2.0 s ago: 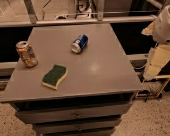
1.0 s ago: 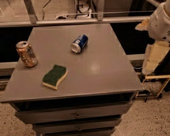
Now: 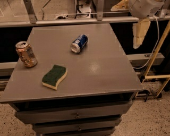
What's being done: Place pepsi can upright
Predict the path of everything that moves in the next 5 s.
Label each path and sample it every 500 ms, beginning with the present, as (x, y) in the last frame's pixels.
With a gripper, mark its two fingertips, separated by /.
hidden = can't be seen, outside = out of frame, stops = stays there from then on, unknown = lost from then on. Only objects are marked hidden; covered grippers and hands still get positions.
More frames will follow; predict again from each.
robot gripper: (111, 10)/(135, 48) (107, 11)/(134, 48) (95, 15)/(125, 45) (77, 20)/(113, 41) (67, 24)/(105, 41) (58, 26)/(94, 41) (54, 27)/(87, 42) (58, 27)/(89, 39) (62, 28)/(92, 39) (65, 29)/(94, 39) (67, 31)/(95, 41)

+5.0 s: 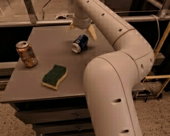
blue pepsi can: (80, 44) (78, 43) (76, 42) (74, 40) (71, 36) (70, 32) (74, 29) (77, 28) (80, 28) (80, 30) (82, 26)
robot gripper: (67, 31)/(95, 41) (68, 33)/(91, 40) (70, 35)/(87, 40) (70, 34)/(83, 39) (67, 30)/(81, 36) (67, 26)/(80, 33) (69, 23)/(83, 30) (71, 21)/(85, 27) (74, 19)/(87, 25) (73, 22)/(87, 26) (75, 17)/(86, 21)

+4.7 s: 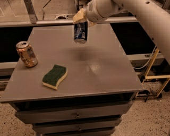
blue pepsi can: (81, 30) (82, 25) (84, 23) (86, 24) (86, 22) (85, 20) (88, 20) (91, 21) (92, 25) (93, 29) (93, 33)
robot gripper: (74, 22)/(87, 26) (75, 15)/(85, 18) (77, 13)/(85, 15) (80, 14)/(86, 14) (81, 14)/(86, 12) (80, 12)/(84, 9) (82, 14)/(87, 8) (85, 18)/(90, 9) (86, 22)/(92, 12) (87, 27)/(92, 18) (88, 31)/(93, 22)

